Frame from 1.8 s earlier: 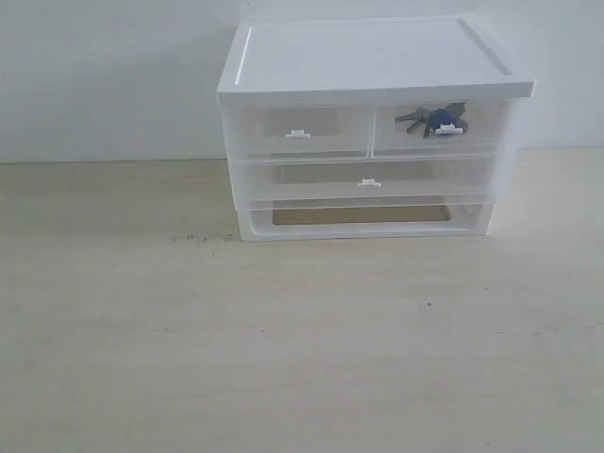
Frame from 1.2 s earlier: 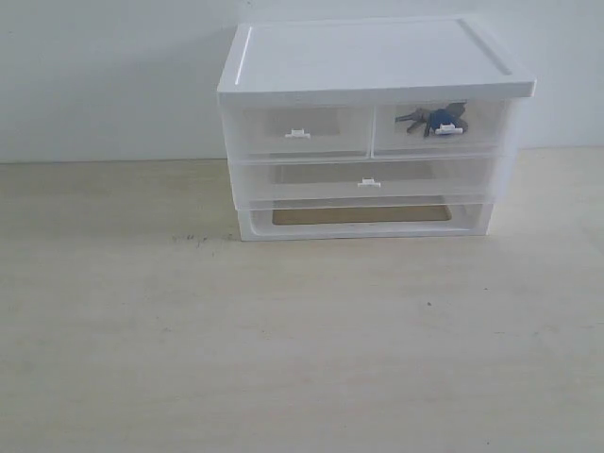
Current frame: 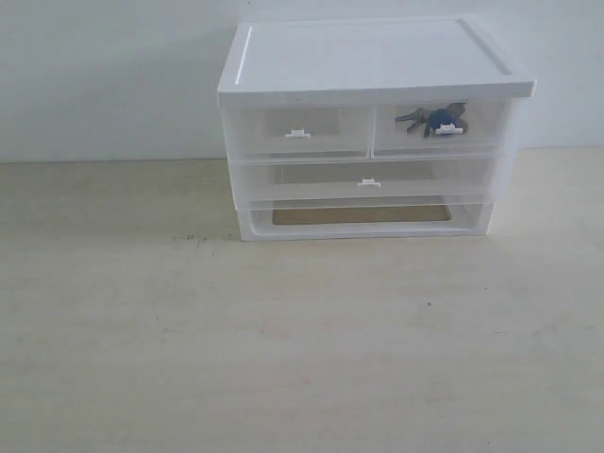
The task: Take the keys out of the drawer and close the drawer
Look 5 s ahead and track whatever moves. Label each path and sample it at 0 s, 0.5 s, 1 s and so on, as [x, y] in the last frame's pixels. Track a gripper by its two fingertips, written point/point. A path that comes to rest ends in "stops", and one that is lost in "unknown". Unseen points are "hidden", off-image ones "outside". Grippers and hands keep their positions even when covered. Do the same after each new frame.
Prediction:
bunch of keys with blue fob: [437, 121] [437, 121] [437, 121] [437, 121] [437, 121] [437, 121] [437, 121] [437, 122] [440, 132] [446, 143] [454, 163]
small translucent plastic drawer: [439, 125] [439, 125] [439, 125] [439, 125] [439, 125] [439, 125] [439, 125] [439, 126] [442, 134] [448, 144] [458, 158]
robot's left gripper: outside [156, 124]/[158, 126] [263, 136]/[265, 139] [268, 134]/[269, 137] [267, 134]/[269, 137] [267, 136]/[269, 139] [267, 136]/[268, 139] [266, 140]/[268, 142] [268, 129]/[270, 131] [284, 137]/[286, 139] [284, 137]/[286, 139]
robot's right gripper: outside [594, 108]/[594, 108] [519, 149]/[519, 149] [466, 124]/[491, 141] [419, 132]/[439, 150] [422, 126]/[443, 142] [439, 123]/[454, 136] [449, 134]/[451, 135] [451, 151]/[453, 152] [458, 170]/[460, 171] [468, 183]/[469, 184]

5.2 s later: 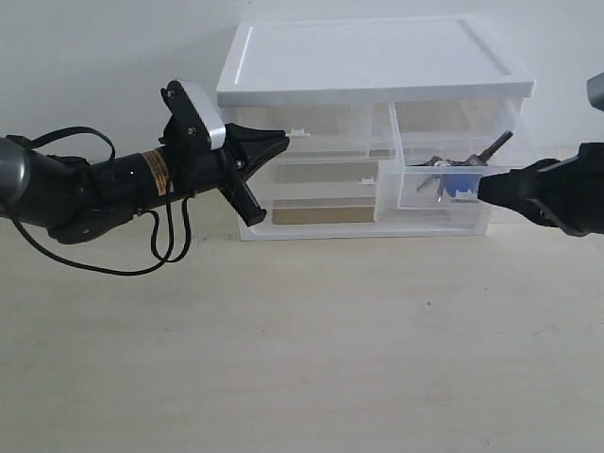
bunch of keys with blue fob: [458, 175] [458, 175] [458, 175] [458, 175] [458, 175] [458, 175] [458, 175] [458, 175] [458, 175] [458, 176] [458, 159]
robot's right gripper: [479, 188]/[479, 188] [438, 148]/[444, 149] [450, 89]/[503, 78] [435, 124]/[486, 106] [422, 167]/[460, 140] [420, 170]/[452, 139] [422, 159]/[445, 129] [427, 177]/[445, 146] [428, 182]/[446, 151] [420, 186]/[438, 156] [424, 186]/[438, 163]

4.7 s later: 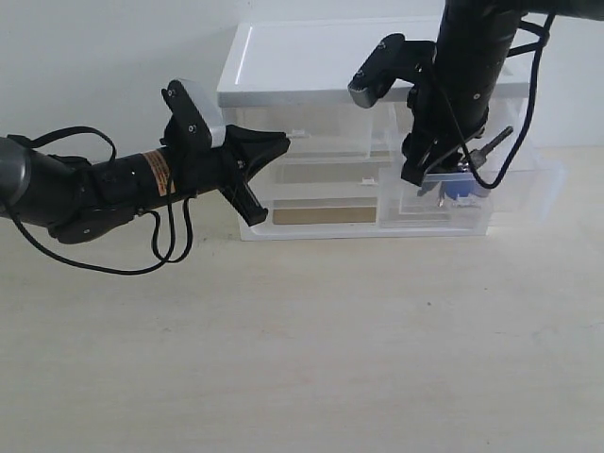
bunch of keys with blue fob: [459, 176] [457, 148] [456, 119] [455, 91] [397, 70] [385, 105] [350, 161] [364, 178] [361, 205] [351, 280] [351, 280]
robot's left gripper: [286, 140]/[287, 142] [285, 141]/[287, 144] [285, 141]/[287, 144] [285, 141]/[287, 144] [263, 76]/[266, 78] outside outside outside outside outside outside
robot's right gripper: [420, 189]/[438, 159] [430, 179]/[438, 166] [427, 137]/[436, 124] [442, 50]/[455, 36] [384, 19]/[398, 2] [328, 76]/[341, 63] [337, 131]/[348, 118] [355, 145]/[366, 133] [335, 156]/[363, 131] [358, 112]/[358, 112] [402, 104]/[402, 104]

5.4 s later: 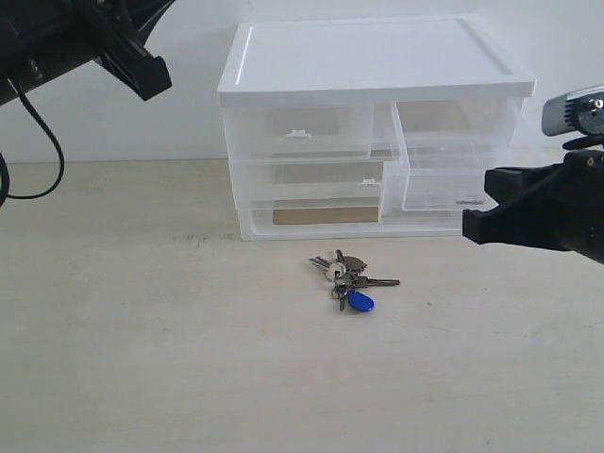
small translucent plastic drawer: [465, 167] [465, 167] [458, 158] [457, 155] [461, 157] [456, 152] [457, 153] [463, 153] [465, 151] [459, 145] [446, 134]
robot's right gripper: [491, 181]/[491, 181] [477, 196]/[477, 195] [461, 177]/[461, 177] [479, 174]/[479, 174] [516, 179]/[516, 179] [496, 164]/[496, 164] [511, 178]/[511, 178] [547, 86]/[547, 86] [539, 138]/[540, 138] [492, 155]/[492, 155] [469, 127]/[469, 127]

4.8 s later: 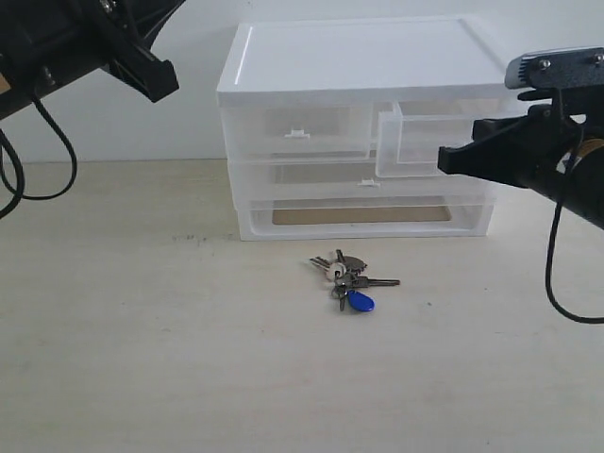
small translucent plastic drawer: [449, 137] [442, 129] [439, 125] stops
robot's left gripper: outside outside outside outside outside outside [11, 29]/[16, 32] outside outside outside outside
robot's right gripper: [476, 130]/[476, 130] [445, 119]/[445, 119] [439, 120]/[439, 120] [428, 124]/[428, 124] [494, 65]/[495, 65] outside outside outside stops

